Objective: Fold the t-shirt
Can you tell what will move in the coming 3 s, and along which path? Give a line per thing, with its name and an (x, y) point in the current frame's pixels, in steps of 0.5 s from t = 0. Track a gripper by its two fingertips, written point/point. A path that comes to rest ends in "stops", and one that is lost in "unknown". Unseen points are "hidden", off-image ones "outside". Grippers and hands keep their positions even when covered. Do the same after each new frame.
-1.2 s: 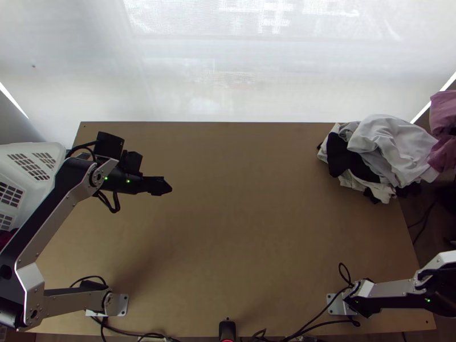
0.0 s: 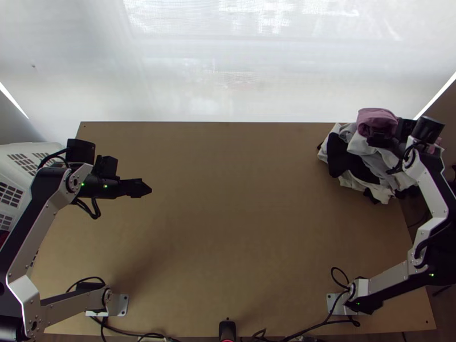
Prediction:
robot's left gripper: (132, 194)/(152, 193) (131, 182)/(153, 185) (115, 186)/(141, 190) (98, 203)/(126, 207) (92, 213)/(119, 213) (92, 217)/(118, 216) (92, 217)/(118, 216)
robot's right gripper: (374, 130)/(396, 132) (376, 129)/(408, 131) (338, 166)/(372, 160) (340, 197)/(374, 191) (322, 209)/(351, 203) (340, 209)/(369, 211) (349, 209)/(378, 214)

